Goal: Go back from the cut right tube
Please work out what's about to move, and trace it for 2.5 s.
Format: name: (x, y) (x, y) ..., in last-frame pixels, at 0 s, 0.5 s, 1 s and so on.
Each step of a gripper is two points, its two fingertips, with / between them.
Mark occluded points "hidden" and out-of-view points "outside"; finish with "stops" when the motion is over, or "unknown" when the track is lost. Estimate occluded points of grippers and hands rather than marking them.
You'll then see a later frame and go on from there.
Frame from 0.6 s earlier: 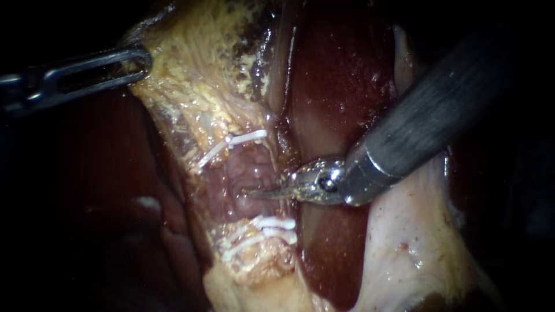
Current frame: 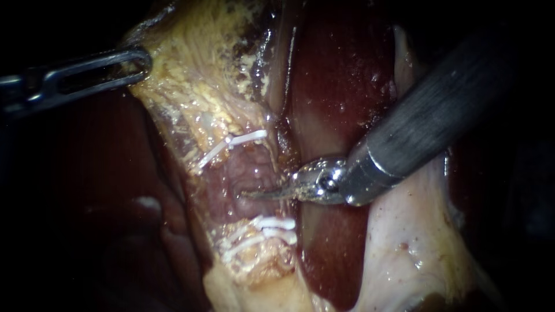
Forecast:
yellowish gallbladder with white clips: (215, 73) (215, 73) (216, 73) (218, 74) (230, 78) (245, 81)
left gripper: (150, 59)/(147, 68) (151, 60)/(148, 68) (151, 61)/(149, 70) (155, 62)/(152, 71) (182, 70)/(180, 78) (218, 79)/(216, 88)
right gripper: (240, 193)/(241, 197) (251, 179)/(241, 210) (274, 177)/(276, 218) (303, 164)/(312, 213) (327, 147)/(335, 198) (329, 146)/(337, 198)

